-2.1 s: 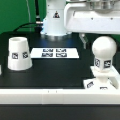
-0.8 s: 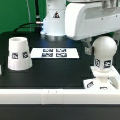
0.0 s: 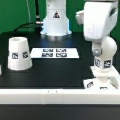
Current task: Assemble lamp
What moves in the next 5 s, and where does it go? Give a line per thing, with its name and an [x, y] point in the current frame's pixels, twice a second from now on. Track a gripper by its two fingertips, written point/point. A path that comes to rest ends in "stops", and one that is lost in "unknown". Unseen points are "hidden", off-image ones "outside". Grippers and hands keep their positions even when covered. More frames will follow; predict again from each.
gripper: [99, 54]/[103, 47] [106, 55]/[101, 47] [111, 57]/[97, 49] [108, 56]/[97, 49] [104, 56]/[99, 49] [100, 55]/[107, 49] [98, 54]/[112, 50] [96, 53]/[115, 51] [93, 53]/[117, 53] [94, 52]/[117, 54] [96, 53]/[115, 55]

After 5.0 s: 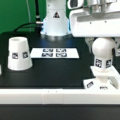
gripper: [96, 53]/[115, 55] [103, 53]/[114, 56] [99, 48]/[118, 53] [96, 50]/outside [91, 52]/[119, 50] [92, 53]/[117, 49] [95, 54]/[112, 48] [102, 56]/[108, 48] [105, 56]/[101, 48] [110, 56]/[96, 48] [107, 55]/[94, 49]

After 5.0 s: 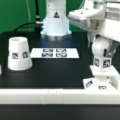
white lamp bulb: [103, 54] [102, 54] [101, 54] [99, 53] [96, 53] stops
white lamp base: [101, 80] [100, 80] [97, 80] [94, 80] [92, 79] stops
gripper: [107, 55]/[94, 49] [102, 56]/[94, 49] [96, 55]/[99, 48] [92, 53]/[102, 47] [89, 49]/[103, 43] [72, 36]/[87, 31] [72, 37]/[87, 32] [42, 35]/[55, 30] [37, 35]/[51, 30] [30, 34]/[44, 29] [22, 37]/[35, 31]

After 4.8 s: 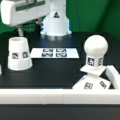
white lamp shade: [19, 54] [19, 54] [20, 54] [23, 53] [28, 52] [55, 39] [71, 27] [71, 27] [89, 9] [98, 21] [98, 38]
gripper: [24, 35]/[37, 29] [20, 40]/[33, 34] [22, 43]/[32, 38] [27, 41]/[27, 41] [31, 40]/[32, 40] [61, 27]/[62, 26] [80, 13]/[81, 12] [80, 12]/[81, 12] outside [108, 3]/[109, 2] [108, 21]/[109, 21]

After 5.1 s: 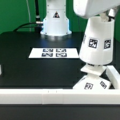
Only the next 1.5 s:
white lamp base: [93, 80] [92, 79] [91, 79] [90, 79]
white lamp shade: [97, 42] [94, 47] [93, 51] [92, 55]
gripper: [107, 24]/[108, 23] [104, 30]/[105, 30] [97, 33]/[106, 29] [95, 21]/[113, 18]

